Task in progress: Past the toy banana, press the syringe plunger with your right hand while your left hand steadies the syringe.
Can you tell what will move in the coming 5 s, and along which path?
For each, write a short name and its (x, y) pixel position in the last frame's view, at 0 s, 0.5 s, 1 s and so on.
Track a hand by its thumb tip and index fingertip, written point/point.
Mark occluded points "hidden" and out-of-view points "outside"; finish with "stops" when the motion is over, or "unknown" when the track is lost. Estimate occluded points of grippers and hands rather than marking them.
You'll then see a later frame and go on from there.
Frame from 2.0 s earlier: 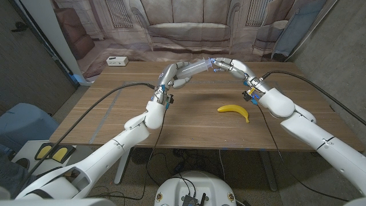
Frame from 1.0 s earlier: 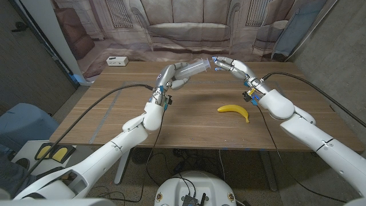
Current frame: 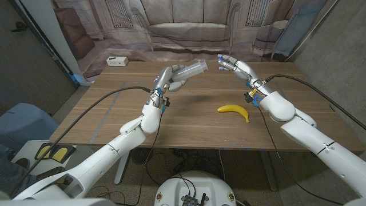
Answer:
clear plastic syringe: (187, 72) (186, 72) (184, 72) (181, 73) (179, 74) (177, 75) (176, 77) (174, 80) (174, 82) (174, 85) (174, 88)
left robot hand: (186, 80)/(185, 66) (185, 80)/(184, 66) (183, 80)/(182, 67) (181, 81)/(179, 68) (178, 82)/(177, 69) (176, 83)/(174, 70) (174, 84)/(173, 72) (173, 87)/(172, 74) (173, 89)/(171, 77) (173, 92)/(170, 80) (172, 94)/(170, 82)
right robot hand: (219, 68)/(218, 56) (221, 69)/(222, 55) (223, 69)/(225, 56) (224, 70)/(227, 57) (225, 71)/(228, 59) (226, 72)/(228, 60) (226, 73)/(229, 61) stops

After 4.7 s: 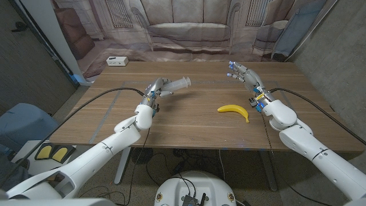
clear plastic syringe: (174, 86) (174, 89) (174, 91) (173, 93) stops
left robot hand: (173, 93)/(170, 81) (172, 96)/(170, 84) (172, 98)/(169, 85) (172, 100)/(168, 87) (172, 102)/(168, 89) stops

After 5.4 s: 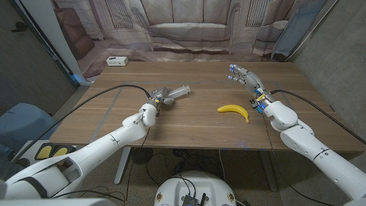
left robot hand: (173, 101)/(172, 90) (173, 102)/(172, 90) (174, 101)/(172, 89) (173, 99)/(171, 88) (174, 95)/(171, 86) (174, 91)/(170, 83) (174, 85)/(168, 77) (173, 78)/(166, 72) (172, 72)/(166, 68) (170, 70)/(167, 68) (168, 69)/(166, 69)
right robot hand: (229, 77)/(230, 65) (229, 77)/(230, 65) (228, 77)/(230, 65) (228, 77)/(230, 65) (228, 77)/(230, 65) (227, 77)/(229, 66) (227, 78)/(230, 66) (226, 79)/(230, 68) (227, 80)/(231, 70) (228, 81)/(232, 72) (230, 83)/(234, 73)

